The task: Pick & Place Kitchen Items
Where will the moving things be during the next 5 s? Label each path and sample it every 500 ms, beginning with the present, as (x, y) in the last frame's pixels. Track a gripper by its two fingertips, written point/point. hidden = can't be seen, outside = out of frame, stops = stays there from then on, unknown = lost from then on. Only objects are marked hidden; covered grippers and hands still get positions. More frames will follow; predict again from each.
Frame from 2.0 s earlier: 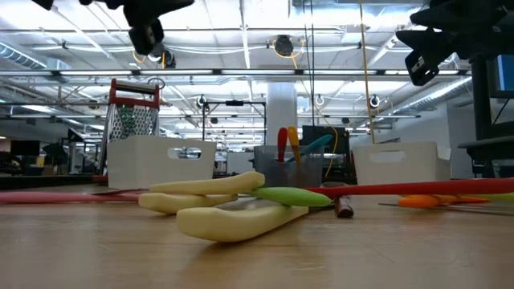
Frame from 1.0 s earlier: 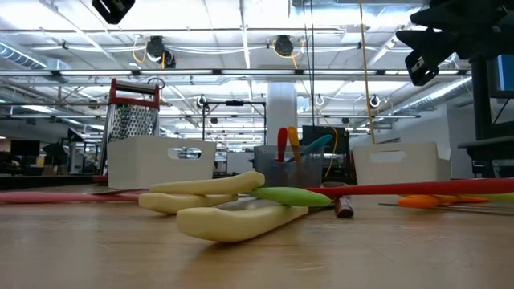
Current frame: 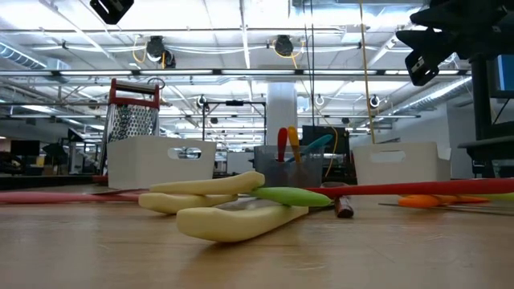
robot's left gripper: outside outside (92, 21)/outside (85, 72)/(66, 45) (89, 91)/(73, 69) (97, 93)/(82, 73) (111, 90)/(104, 69) (179, 22)/outside outside (249, 10)/outside (253, 31)/(259, 8)
robot's right gripper: (410, 29)/(399, 43) (410, 29)/(398, 43) (410, 29)/(398, 43) (410, 29)/(399, 43) (410, 29)/(398, 43) (400, 36)/(391, 49) (392, 43)/(385, 55) stops

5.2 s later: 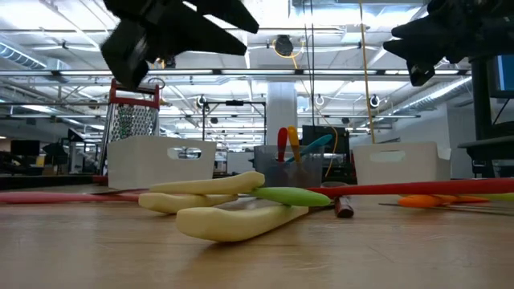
cream-handled knife: (190, 186) (190, 186) (190, 186) (190, 186) (190, 186) (190, 186) (189, 187) (188, 187) (182, 187) (159, 159) (171, 83)
robot's left gripper: (251, 43)/(260, 22) (198, 54)/(218, 44) (217, 127)/(239, 115) (212, 157)/(239, 144) (185, 172)/(213, 163) (168, 177)/(199, 169) (164, 186)/(195, 178) (167, 213)/(199, 204) (165, 211)/(175, 208) (148, 199)/(160, 196) (184, 71)/(193, 68)

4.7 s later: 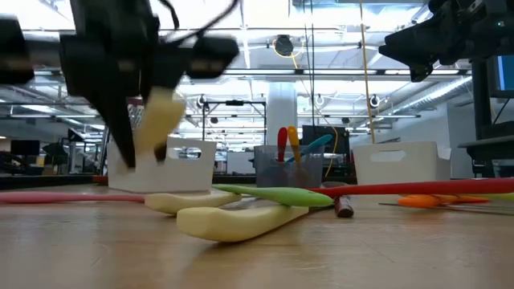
cream-handled knife: (147, 140) (187, 45) (159, 77) (152, 101) (153, 132) (156, 139) (158, 149) stops
robot's left gripper: (142, 166)/(155, 164) (198, 56)/(204, 53) (164, 87)/(170, 86) (153, 110)/(159, 110) (155, 144)/(161, 143) (158, 148)/(164, 148) (144, 150)/(171, 147) (161, 123)/(187, 116) (199, 61)/(217, 43) (234, 29)/outside (190, 86)/(231, 50)

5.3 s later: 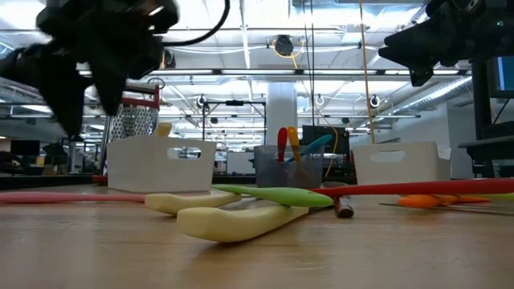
pink silicone spatula: (84, 197) (84, 197) (84, 197) (84, 197) (84, 197) (85, 197) (90, 194) (89, 192) (88, 190) (92, 183) (95, 183)
robot's left gripper: (82, 134)/(120, 113) (118, 144)/(128, 138) (144, 171)/(153, 168) (168, 185)/(179, 186) (179, 185)/(185, 188) (175, 216)/(179, 224) (171, 222)/(175, 224) (146, 195)/(149, 193) (147, 175)/(151, 172) (162, 156)/(162, 156) (172, 157)/(172, 157)

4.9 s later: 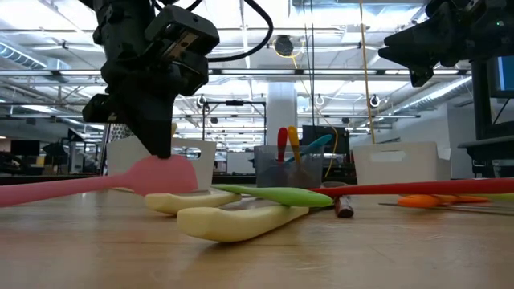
pink silicone spatula: (95, 183) (96, 182) (102, 166) (112, 149) (132, 140) (152, 131) (209, 134) (228, 191) stops
robot's left gripper: (170, 157)/(170, 157) (169, 155)/(169, 155) (178, 126)/(178, 126) (185, 91)/(185, 90) (181, 79)/(181, 79) (184, 65)/(184, 65) (208, 31)/(208, 31) (215, 34)/(215, 34) (242, 75)/(247, 70) (273, 115)/(298, 88) (277, 119)/(296, 112)
robot's right gripper: (384, 52)/(379, 61) (384, 52)/(379, 61) (385, 52)/(379, 61) (384, 52)/(379, 61) (385, 52)/(379, 61) (384, 52)/(379, 62) (383, 44)/(377, 57) (370, 50)/(365, 64) stops

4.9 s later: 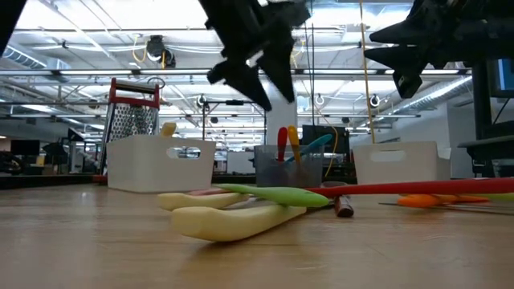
cream-handled knife: (160, 149) (160, 149) (160, 149) (160, 149) (160, 149) (160, 149) (161, 149) (161, 149) (167, 146) stops
pink silicone spatula: (228, 191) (228, 191) (228, 191) (228, 191) (228, 191) (228, 191) (228, 191) (228, 191) (244, 192) (257, 193) (259, 193)
robot's left gripper: (275, 107)/(297, 97) (248, 146)/(264, 145) (243, 155)/(255, 156) (240, 157)/(251, 158) (234, 161)/(250, 163) (244, 158)/(257, 163) (234, 173)/(241, 182) (237, 181)/(245, 183) (239, 194)/(248, 197) (260, 186)/(275, 180) (254, 184)/(272, 174)

